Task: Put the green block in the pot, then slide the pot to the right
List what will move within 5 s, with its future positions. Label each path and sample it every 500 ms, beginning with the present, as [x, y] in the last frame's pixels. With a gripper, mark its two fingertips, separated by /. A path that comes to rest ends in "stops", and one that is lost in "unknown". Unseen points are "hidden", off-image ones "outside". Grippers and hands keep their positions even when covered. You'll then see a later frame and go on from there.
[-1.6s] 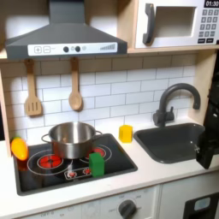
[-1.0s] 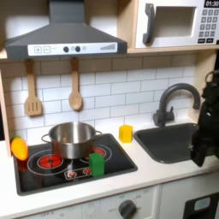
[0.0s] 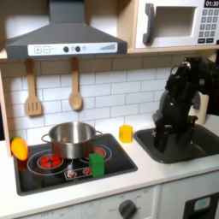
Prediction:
gripper: [160, 150]/[178, 146] [140, 144]/[157, 141] [121, 142]/[138, 138] [102, 140]/[121, 136] [93, 143]/[111, 139] [87, 147]/[105, 143] [87, 152]/[105, 149] [87, 157]/[105, 154] [86, 164]/[103, 160] [87, 169]/[104, 165] [86, 173]/[104, 168]

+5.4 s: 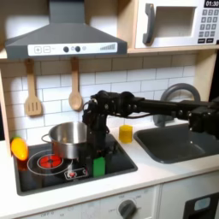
green block: [98, 165] [99, 162] [100, 158] [97, 147] [92, 131] [85, 122] [80, 120] [80, 120] [79, 122] [78, 125] [74, 137]
gripper: [89, 172]/[100, 169] [92, 173]/[101, 170] [94, 167]/[103, 165] [88, 153]/[98, 151] [81, 135]/[90, 133] [76, 125]/[85, 123] [70, 123]/[78, 121] [71, 123]/[80, 121] [70, 126]/[78, 123] [68, 126]/[79, 123] [66, 128]/[82, 124]

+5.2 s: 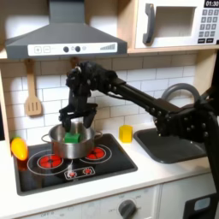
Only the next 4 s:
green block: [72, 141] [72, 141] [72, 141] [83, 141] [93, 142] [99, 142] [102, 142] [104, 142] [106, 142]
silver metal pot: [72, 140] [72, 140] [72, 140] [82, 141] [93, 141] [99, 141] [101, 141] [104, 141] [106, 141]
gripper: [66, 130]/[83, 126] [67, 135]/[83, 131] [68, 141]/[84, 137] [78, 146]/[94, 142] [90, 143]/[106, 139] [100, 142]/[116, 138] [103, 143]/[119, 139] [103, 142]/[120, 139] [105, 130]/[121, 127]

